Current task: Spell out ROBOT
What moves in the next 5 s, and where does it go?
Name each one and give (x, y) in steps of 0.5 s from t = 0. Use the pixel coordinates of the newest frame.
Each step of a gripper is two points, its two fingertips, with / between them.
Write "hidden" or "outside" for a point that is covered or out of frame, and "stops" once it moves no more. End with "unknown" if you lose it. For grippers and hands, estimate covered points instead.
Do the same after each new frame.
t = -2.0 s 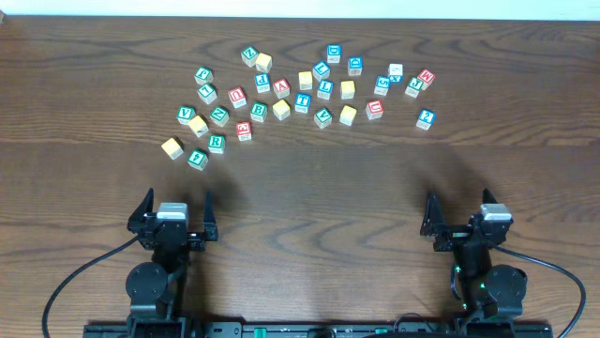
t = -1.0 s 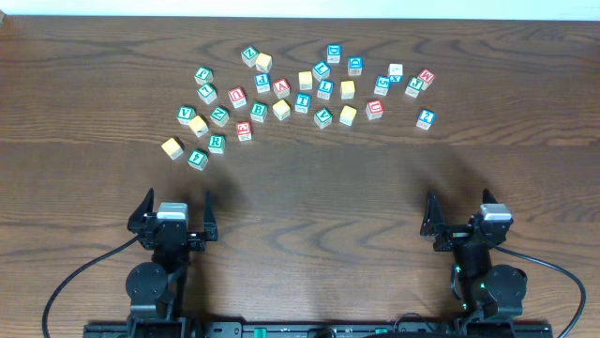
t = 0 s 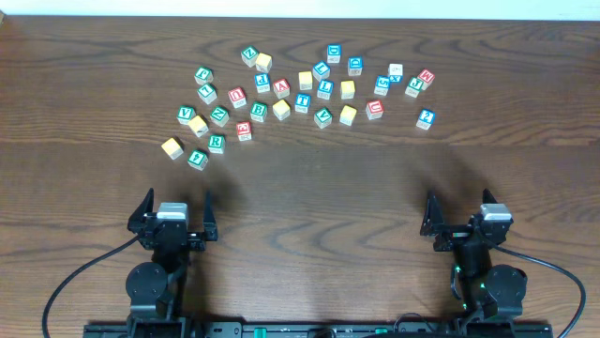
robot's left gripper: (154, 190)/(205, 193) (154, 190)/(205, 193) (154, 190)/(205, 193) (154, 191)/(205, 193) (149, 177)/(202, 181) (151, 144)/(205, 151) (150, 130)/(203, 138) (160, 109)/(211, 116) (166, 106)/(215, 112) (166, 107)/(215, 112) (168, 108)/(215, 102)
robot's right gripper: (431, 191)/(481, 190) (431, 191)/(481, 190) (431, 191)/(481, 190) (437, 187)/(489, 187) (442, 182)/(497, 181) (448, 155)/(505, 154) (437, 131)/(491, 128) (424, 105)/(474, 104) (416, 79)/(463, 80) (371, 77)/(408, 78) (369, 84)/(405, 88)

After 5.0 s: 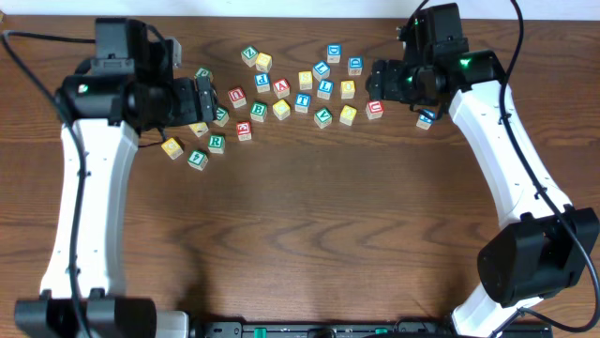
robot's left gripper: (168, 108)/(215, 102) (191, 100)/(234, 93) (189, 84)/(233, 78) (195, 111)/(231, 106) (199, 133)/(230, 129) (200, 137)/(227, 134) (203, 142)/(226, 140) (209, 143)/(223, 142) (207, 139)/(220, 138) (239, 135)/(251, 135) (277, 141)/(289, 141)
robot's right gripper: (369, 84)/(405, 88) (386, 94)/(424, 102) (389, 102)/(428, 109) (389, 102)/(429, 109) stops

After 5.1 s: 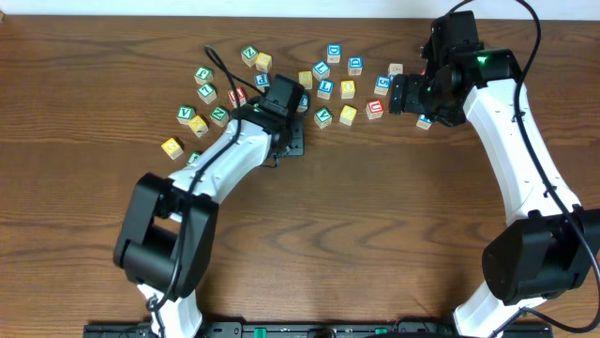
yellow O block: (348, 115) (348, 115) (348, 115) (348, 115) (348, 115) (348, 115) (348, 115) (348, 115) (348, 115) hidden (354, 126)
robot's left gripper: (280, 142)/(292, 142) (282, 142)/(293, 143) (282, 150)/(293, 150) (279, 150)/(295, 151) (275, 150)/(299, 152) (269, 134)/(295, 135) (220, 119)/(248, 116) (176, 129)/(205, 122) stops
robot's right gripper: (391, 102)/(434, 110) (391, 103)/(434, 110) (391, 103)/(434, 110) (391, 103)/(434, 110) (391, 104)/(434, 111) (391, 103)/(434, 111) (381, 85)/(419, 93) (342, 95)/(367, 103) (337, 105)/(356, 111) (342, 112)/(355, 116) (350, 123)/(358, 124)

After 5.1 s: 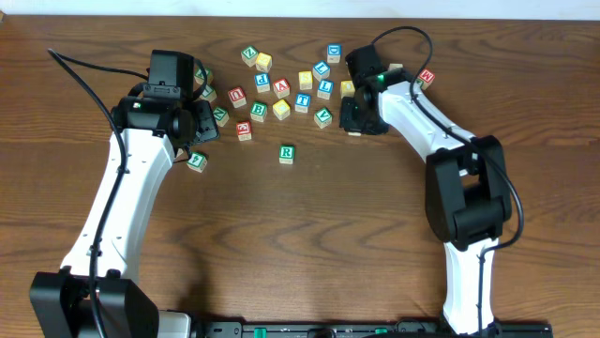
yellow O block: (354, 126) hidden hidden hidden hidden hidden (305, 154) stops
robot's left gripper: (176, 130)/(205, 124) (176, 130)/(205, 124) (176, 130)/(205, 124) (176, 130)/(205, 124) (176, 130)/(205, 124) (176, 130)/(205, 124) (176, 130)/(205, 124) (176, 130)/(205, 124) (173, 131)/(208, 123) (169, 132)/(212, 122) (153, 132)/(197, 121)
robot's right gripper: (350, 125)/(358, 126) (315, 141)/(324, 141) (302, 143)/(311, 143) (299, 150)/(308, 150) (299, 153)/(311, 153) (298, 155)/(313, 155) (302, 123)/(321, 123) (299, 113)/(321, 111) (302, 105)/(333, 102) (304, 104)/(336, 101) (273, 80)/(304, 78)

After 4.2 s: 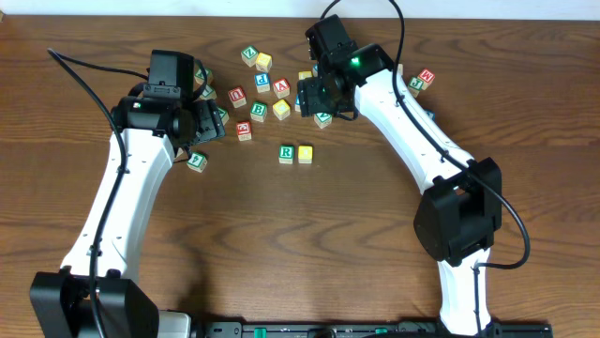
green B block: (259, 112) (259, 112) (259, 112) (259, 112) (259, 112) hidden hidden hidden hidden hidden (331, 115)
robot's left gripper: (171, 132)/(210, 122) (169, 131)/(212, 122) (141, 135)/(184, 122) (140, 140)/(183, 127) stops
robot's right gripper: (304, 104)/(336, 101) (298, 99)/(330, 96) (252, 79)/(283, 76) (246, 98)/(268, 97) (243, 95)/(263, 95) (245, 103)/(263, 103) (248, 106)/(265, 107) (253, 109)/(263, 109) (264, 110)/(273, 110) (299, 79)/(310, 79) (329, 120)/(339, 120)

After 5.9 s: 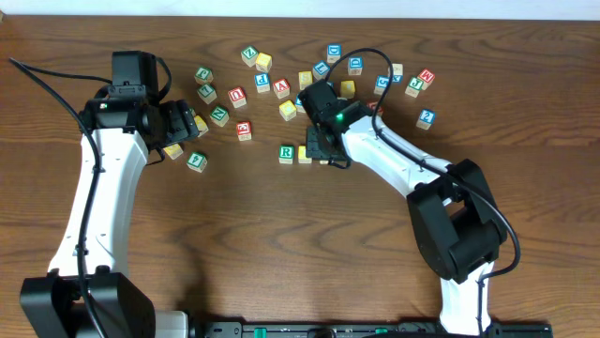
yellow O block: (348, 89) hidden hidden hidden hidden hidden hidden hidden hidden hidden (352, 143)
robot's right gripper: (321, 148)/(330, 149) (320, 145)/(330, 145) (316, 147)/(334, 148) (327, 95)/(348, 99) (333, 73)/(354, 74) (329, 74)/(349, 75) (336, 75)/(355, 76) (342, 82)/(353, 83) (345, 84)/(352, 84) (349, 99)/(357, 99) (342, 141)/(350, 141)

